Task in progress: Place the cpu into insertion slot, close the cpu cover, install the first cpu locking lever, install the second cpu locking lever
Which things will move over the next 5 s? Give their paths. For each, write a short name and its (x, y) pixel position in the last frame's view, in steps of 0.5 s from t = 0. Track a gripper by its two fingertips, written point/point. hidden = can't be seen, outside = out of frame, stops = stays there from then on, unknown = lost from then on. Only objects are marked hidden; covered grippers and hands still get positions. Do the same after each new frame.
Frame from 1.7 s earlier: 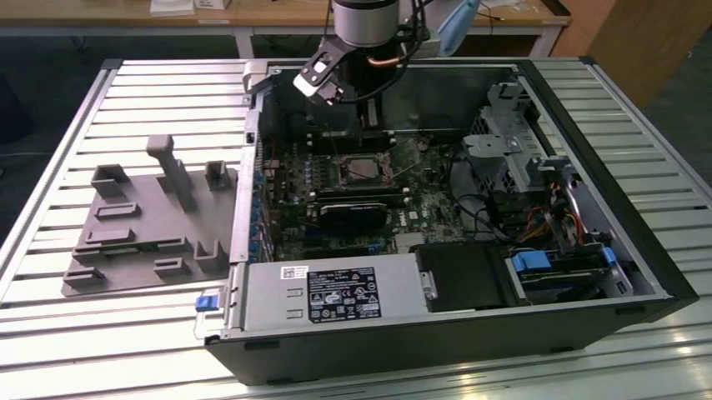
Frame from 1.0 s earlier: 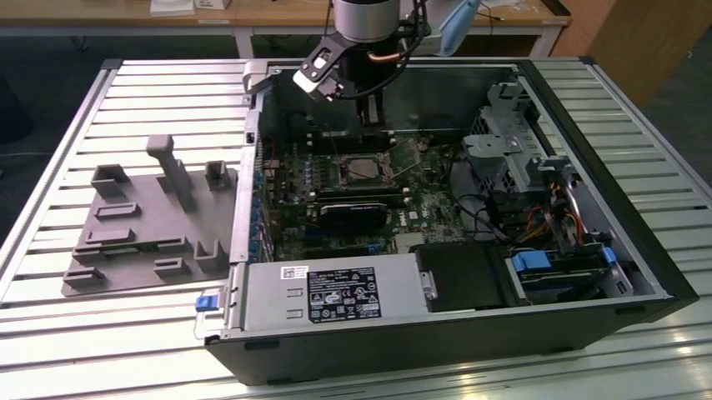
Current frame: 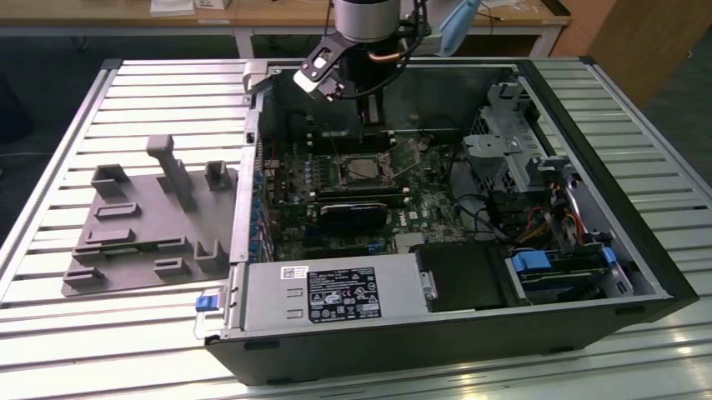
gripper: (369, 149)/(369, 149) (374, 149)/(374, 149) (380, 148)/(380, 148) (388, 148)/(388, 148) (396, 148)/(396, 148) (405, 147)/(405, 147) (414, 147)/(414, 147) (422, 147)/(422, 147) (427, 147)/(427, 147) (428, 150)/(428, 150) (428, 153)/(428, 153)

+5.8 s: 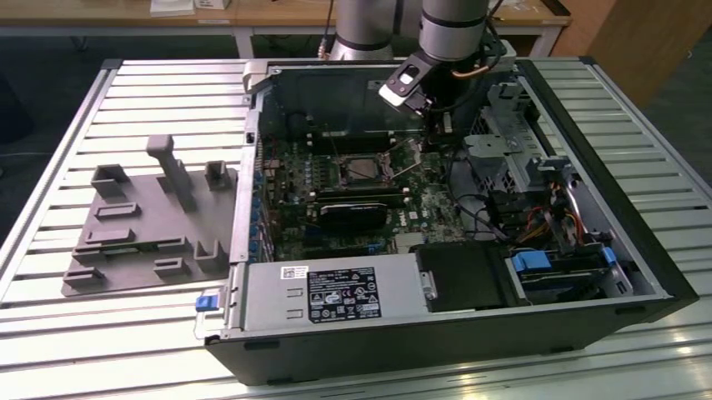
metal cpu socket cover: (404, 158) (403, 157) (403, 157) (402, 157) (401, 156) (399, 155) (395, 153) (391, 152) (388, 152) (385, 152) (379, 154)
gripper: (428, 155)/(428, 155) (426, 156)/(426, 156) (421, 156)/(421, 156) (419, 156)/(419, 156) (418, 156)/(418, 156) (415, 156)/(415, 156) (409, 157)/(409, 157) (402, 157)/(402, 157) (398, 157)/(398, 157) (393, 158)/(393, 158) (391, 158)/(391, 158)

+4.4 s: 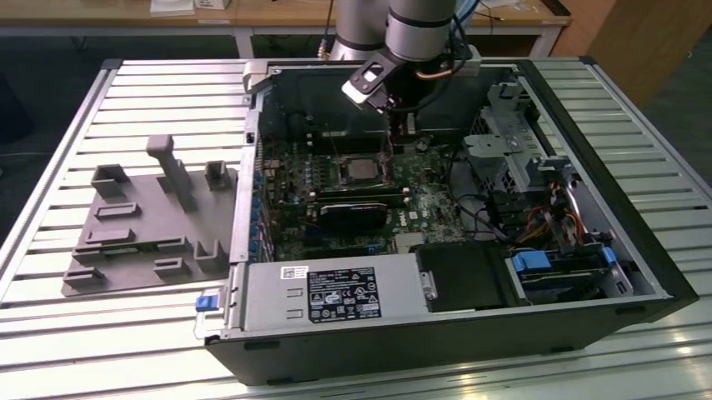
metal cpu socket cover: (386, 152) (382, 152) (369, 163) (364, 167) stops
gripper: (394, 158)/(394, 157) (392, 158)/(392, 158) (390, 158)/(390, 158) (387, 158)/(387, 158) (382, 159)/(382, 159) (375, 162)/(375, 162) (370, 165)/(370, 165) stops

